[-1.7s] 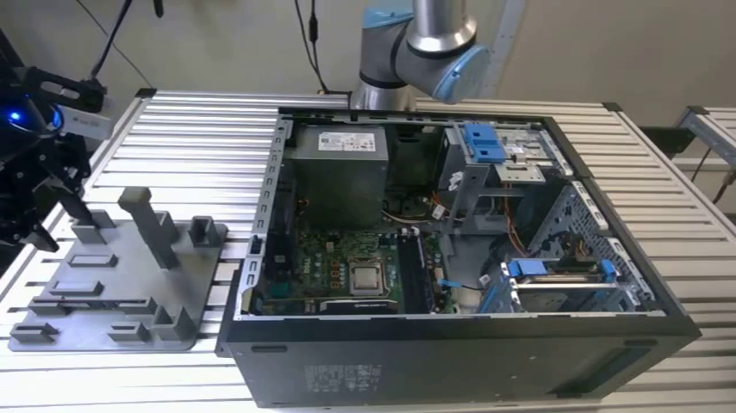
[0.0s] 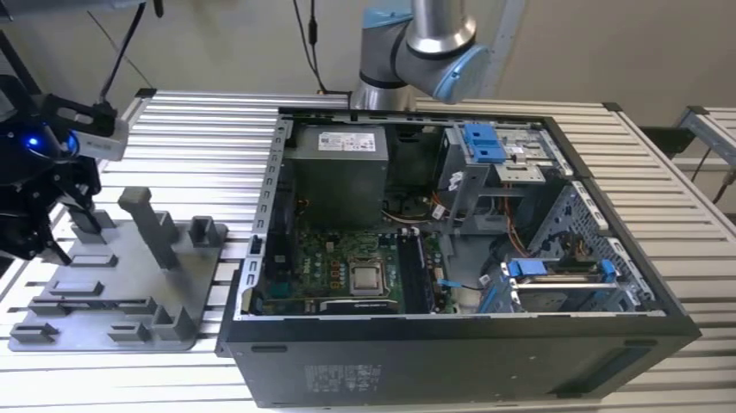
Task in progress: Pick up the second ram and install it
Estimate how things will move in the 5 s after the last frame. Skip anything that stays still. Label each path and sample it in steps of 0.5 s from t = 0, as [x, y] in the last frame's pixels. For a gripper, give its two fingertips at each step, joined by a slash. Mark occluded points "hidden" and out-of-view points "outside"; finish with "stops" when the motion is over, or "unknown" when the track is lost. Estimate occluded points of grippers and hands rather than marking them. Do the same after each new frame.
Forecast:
gripper: [92, 235]/[66, 265] [95, 239]/[70, 269] [96, 241]/[71, 271] [97, 241]/[71, 271] [97, 241]/[72, 271] [98, 243]/[73, 273] [101, 248]/[77, 278] [101, 258]/[77, 288] [101, 262]/[79, 294] stops

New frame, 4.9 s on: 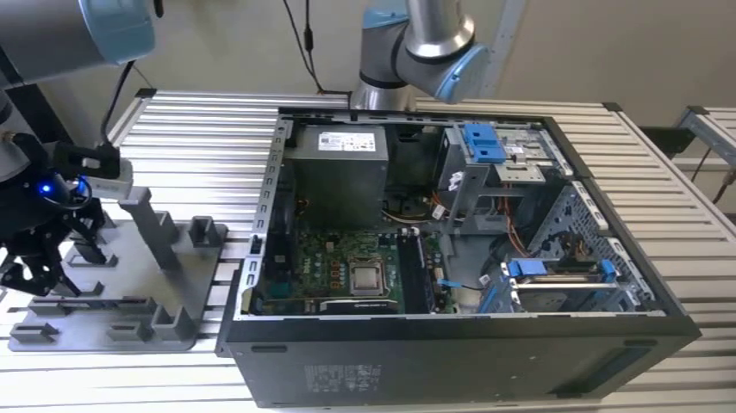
gripper: [98, 265]/[77, 297] [98, 266]/[76, 298] [98, 269]/[76, 300] [97, 272]/[76, 303] [98, 276]/[78, 307] [100, 280]/[81, 311] [101, 285]/[84, 317] [102, 289]/[85, 320] [103, 291]/[87, 322] [103, 291]/[87, 322] [102, 297]/[91, 318]

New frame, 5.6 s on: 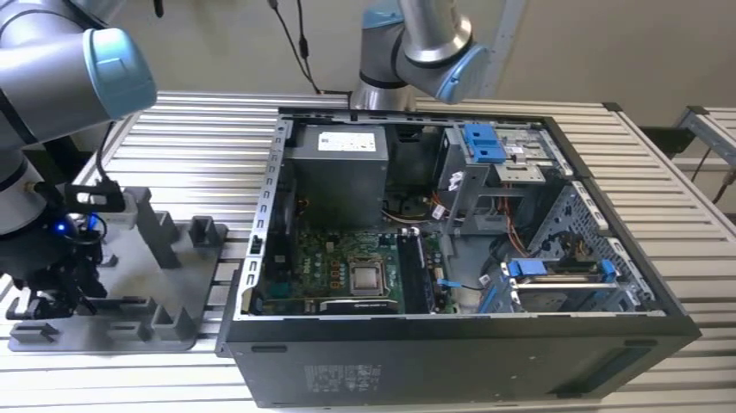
gripper: [101, 299]/[93, 316] [100, 299]/[93, 316] [99, 303]/[95, 312] [98, 306]/[96, 309] [98, 306]/[96, 309] [98, 306]/[96, 309] [98, 306]/[96, 309] [97, 305]/[96, 308] [95, 303]/[94, 306] [93, 301]/[91, 304] [90, 298]/[88, 301]

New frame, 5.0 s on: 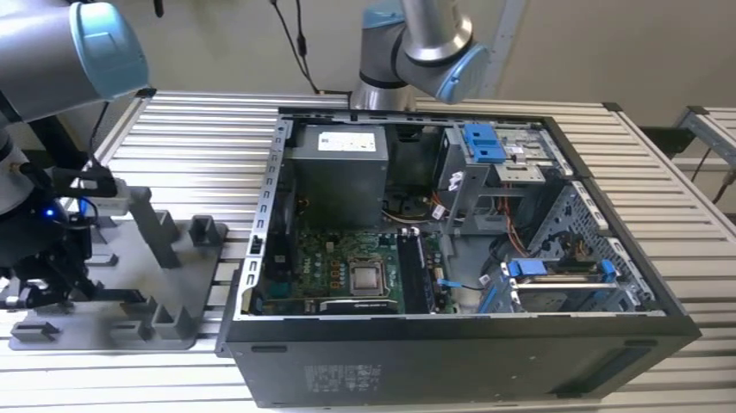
RAM stick: [84, 295] [80, 291] [76, 286] [72, 283] [69, 279] [66, 275] [62, 270] [56, 264] [51, 258] [46, 252] [40, 247]
gripper: [90, 298]/[88, 301] [86, 294]/[84, 297] [82, 290]/[80, 293] [79, 286]/[77, 289] [76, 284]/[75, 287] [73, 280]/[71, 283] [68, 275]/[66, 278] [62, 269]/[60, 272] [56, 263]/[55, 266] [51, 257]/[49, 260] [45, 251]/[43, 254]

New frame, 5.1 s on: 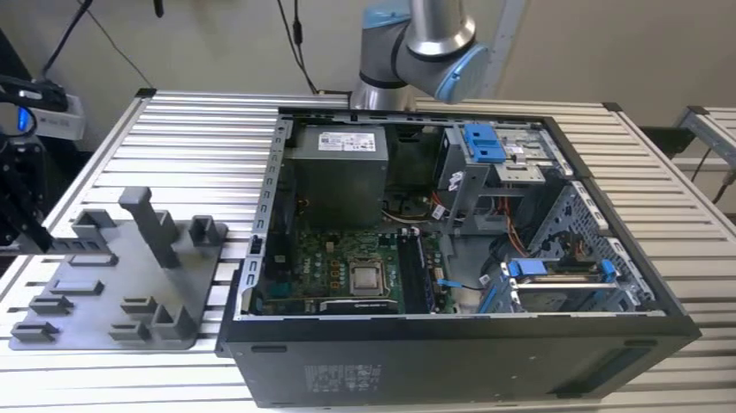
RAM stick: [39, 245] [37, 242] [33, 239] [29, 234] [25, 229] [20, 223] [13, 217] [7, 210] [1, 203] [0, 193] [0, 185]
gripper: [44, 250]/[42, 254] [41, 247]/[39, 251] [37, 243]/[35, 247] [33, 239]/[31, 242] [28, 233]/[25, 236] [23, 228]/[21, 232] [17, 222]/[14, 225] [11, 216]/[8, 219] [4, 209]/[1, 212] outside outside

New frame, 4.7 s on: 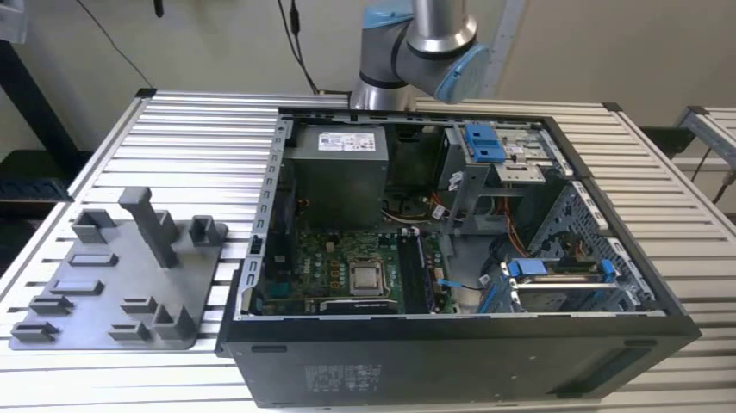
RAM stick: [0, 189] [0, 180] [0, 173] [0, 169] [0, 169] [0, 169] [0, 169] [7, 169] [18, 169] [30, 170] [39, 170]
gripper: outside outside outside outside outside outside outside outside [13, 174]/[10, 178] [29, 174]/[26, 178] [47, 174]/[45, 177]

